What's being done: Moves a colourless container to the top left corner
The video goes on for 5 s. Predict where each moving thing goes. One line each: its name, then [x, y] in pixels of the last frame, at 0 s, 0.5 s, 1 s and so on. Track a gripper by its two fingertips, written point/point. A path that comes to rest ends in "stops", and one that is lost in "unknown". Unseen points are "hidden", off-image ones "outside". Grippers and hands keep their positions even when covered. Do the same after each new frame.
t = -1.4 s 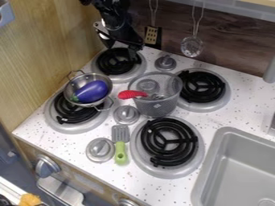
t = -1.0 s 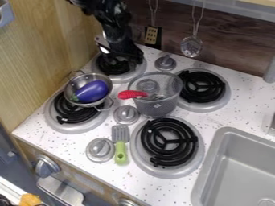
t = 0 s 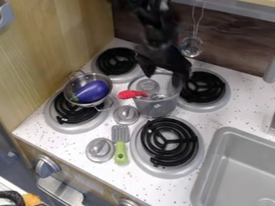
grey mesh container: [156, 94] [155, 95] [154, 95] [153, 95] [151, 95] [151, 91] [145, 72] [136, 54] [128, 55] [120, 55] [115, 55]
red-handled fork: [140, 95] [140, 95] [140, 95] [140, 97] [140, 99] [140, 95] [135, 75] [123, 56] [115, 55] [107, 55] [102, 54]
black robot gripper: [149, 77]/[176, 86] [163, 87]/[189, 100] [159, 96]/[183, 110] [162, 99]/[179, 109] [166, 101]/[176, 108] [167, 98]/[173, 103] [161, 79]/[167, 83] [149, 63]/[155, 68] [139, 63]/[145, 68] [130, 63]/[136, 68] [122, 60]/[131, 67]

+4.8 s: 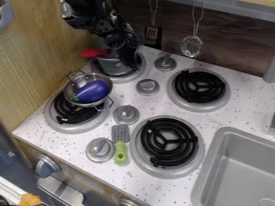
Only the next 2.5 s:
black robot gripper: [124, 63]/[130, 68] [118, 55]/[132, 67] [118, 48]/[136, 65] [119, 56]/[141, 74] [118, 76]/[146, 91] [96, 80]/[126, 93]

